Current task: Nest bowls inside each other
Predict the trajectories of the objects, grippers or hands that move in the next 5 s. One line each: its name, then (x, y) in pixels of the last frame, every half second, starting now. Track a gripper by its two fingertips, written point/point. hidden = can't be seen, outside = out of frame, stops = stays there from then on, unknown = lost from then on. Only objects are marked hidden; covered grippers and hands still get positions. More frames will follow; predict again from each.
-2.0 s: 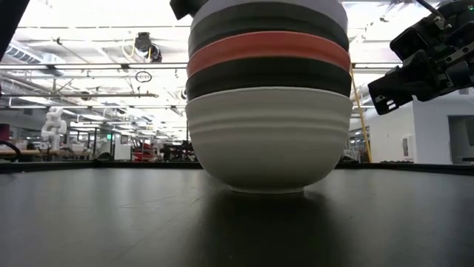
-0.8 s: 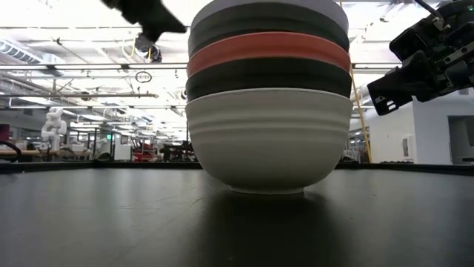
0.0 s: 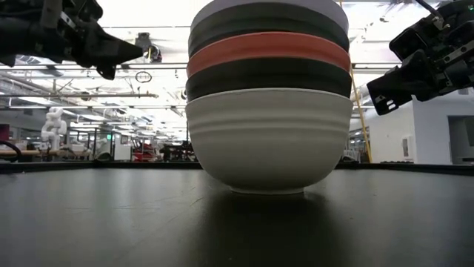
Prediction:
left gripper: (143, 52)/(110, 79) (136, 49)/(102, 77) (132, 69)/(96, 95) (130, 77)/(95, 99) (130, 80)/(95, 99) (129, 85)/(94, 101) (128, 91)/(93, 102) stops
right gripper: (367, 85)/(379, 114) (367, 85)/(379, 114) (363, 86)/(380, 115) (353, 88)/(374, 112) (338, 84)/(359, 106) (308, 80)/(326, 96) (283, 95)/(304, 104) (270, 116)/(292, 121) (269, 124)/(290, 130) (267, 133)/(289, 139) (267, 136)/(289, 141)

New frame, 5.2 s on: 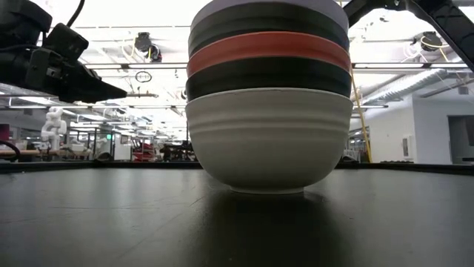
white bowl: (269, 140) (269, 140) (269, 140) (269, 140) (269, 140) (269, 140) (269, 140) (269, 140) (269, 140) (274, 131) (273, 132)
black bowl: (269, 111) (269, 111) (269, 111) (269, 111) (269, 111) (269, 111) (269, 111) (269, 111) (269, 111) (275, 103) (275, 104)
coral bowl: (269, 88) (269, 88) (269, 88) (269, 88) (269, 88) (269, 88) (269, 88) (269, 88) (269, 88) (277, 82) (276, 82)
dark gray bowl: (269, 63) (269, 63) (269, 63) (269, 63) (269, 63) (269, 63) (269, 63) (269, 63) (269, 63) (278, 59) (277, 59)
lavender bowl: (269, 43) (269, 43) (269, 43) (269, 43) (269, 43) (269, 43) (269, 43) (269, 43) (269, 43) (280, 39) (279, 40)
cream bowl: hidden hidden hidden hidden hidden hidden hidden (265, 6) (267, 7) (283, 13) (284, 15)
right gripper: (267, 136)/(289, 142) (271, 139)/(285, 143) (274, 141)/(281, 144) (275, 141)/(280, 144) (278, 119)/(282, 122) (281, 85)/(286, 89) outside outside outside outside outside

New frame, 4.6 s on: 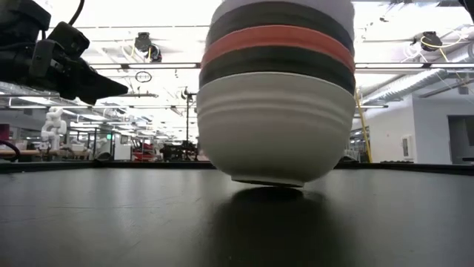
white bowl: (275, 129) (273, 133) (271, 137) stops
black bowl: (277, 101) (274, 105) (272, 108) stops
coral bowl: (278, 80) (275, 83) (272, 86) stops
dark gray bowl: (280, 58) (276, 60) (273, 62) stops
lavender bowl: (282, 39) (278, 40) (274, 42) stops
cream bowl: (287, 15) (283, 15) (278, 16) (275, 17) (273, 20) (272, 24) stops

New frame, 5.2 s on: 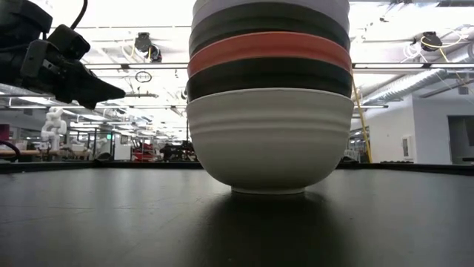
left gripper: (125, 94)/(92, 109) (125, 94)/(92, 109) (125, 89)/(94, 106) (126, 77)/(97, 98) (123, 59)/(95, 89) (116, 58)/(89, 89) (116, 63)/(89, 91) (117, 67)/(90, 92) (117, 70)/(91, 93) stops
right gripper: outside outside (311, 11)/(335, 32) (346, 48)/(378, 68) (360, 57)/(393, 88) (360, 67)/(396, 96) (359, 77)/(399, 104) (357, 80)/(395, 106) (355, 82)/(392, 109) stops

